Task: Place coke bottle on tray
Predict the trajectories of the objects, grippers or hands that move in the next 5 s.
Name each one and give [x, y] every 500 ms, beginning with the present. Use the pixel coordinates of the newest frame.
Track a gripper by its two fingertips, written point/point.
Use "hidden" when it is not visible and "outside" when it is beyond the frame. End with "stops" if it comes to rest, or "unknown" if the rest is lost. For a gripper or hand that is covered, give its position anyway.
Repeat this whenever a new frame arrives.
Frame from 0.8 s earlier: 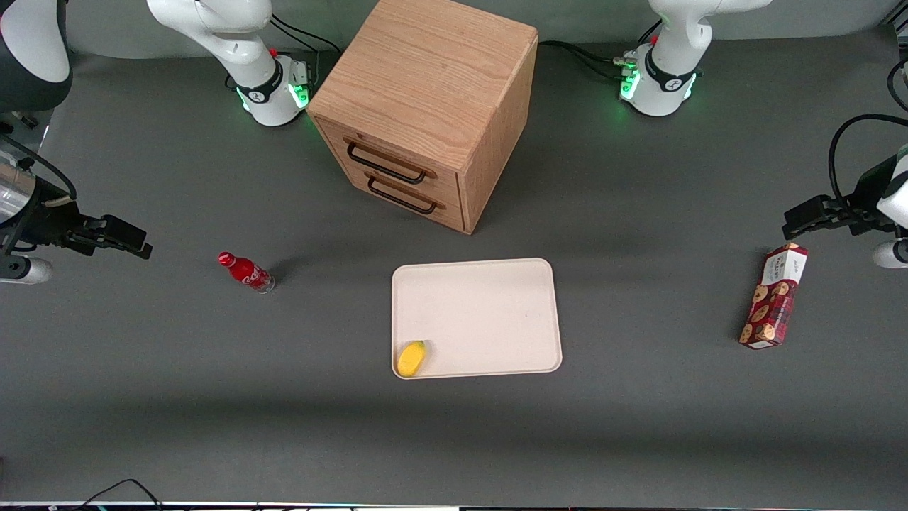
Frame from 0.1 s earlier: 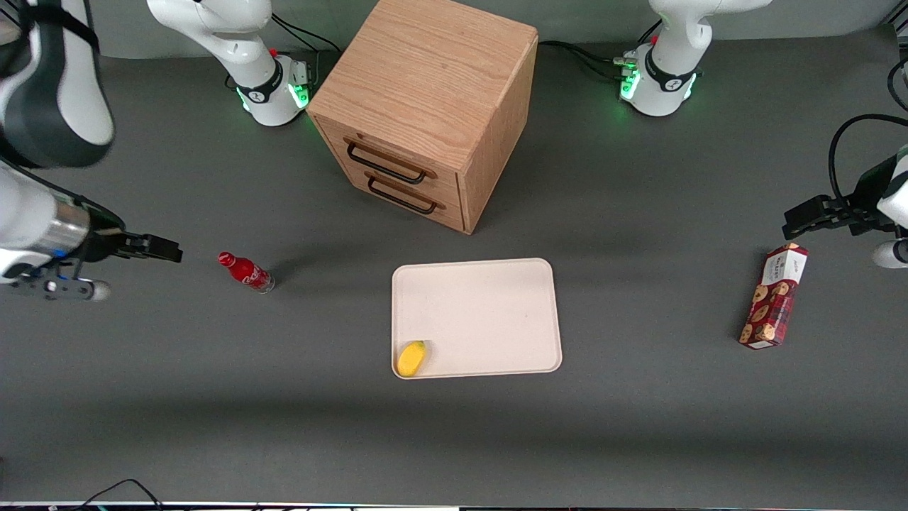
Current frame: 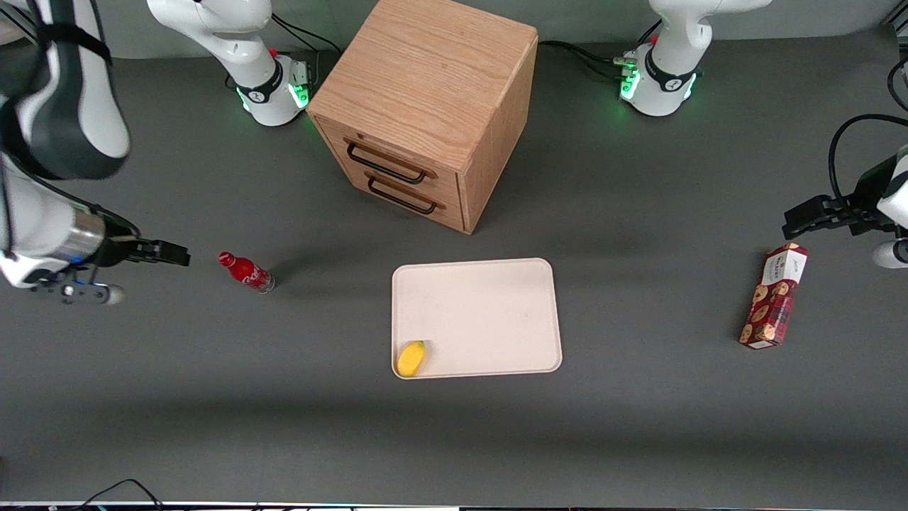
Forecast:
red coke bottle: [247, 273] [247, 273] [247, 273] [247, 273] [247, 273] [182, 257] [219, 254] [321, 273] [366, 283] [394, 289] [411, 292]
gripper: [142, 257]/[187, 261] [191, 267]/[230, 270] [204, 264]/[243, 265] [217, 264]/[244, 264] [224, 265]/[238, 265] [151, 247]/[168, 247] [165, 228]/[184, 230] [304, 258]/[322, 262] [385, 277]/[400, 281] [397, 284]/[412, 287] [396, 286]/[419, 291]

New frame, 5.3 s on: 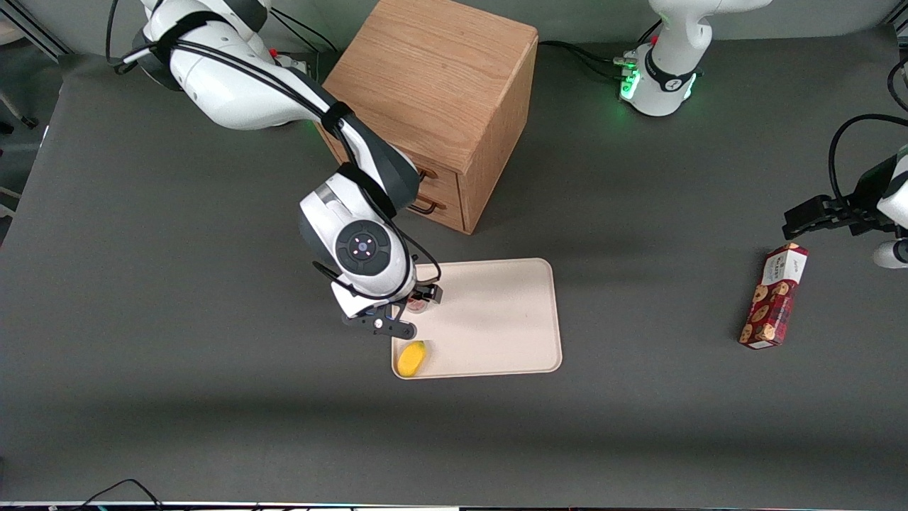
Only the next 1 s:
gripper: [385, 288]/[426, 298] [273, 286]/[324, 293] [126, 262]/[179, 265]

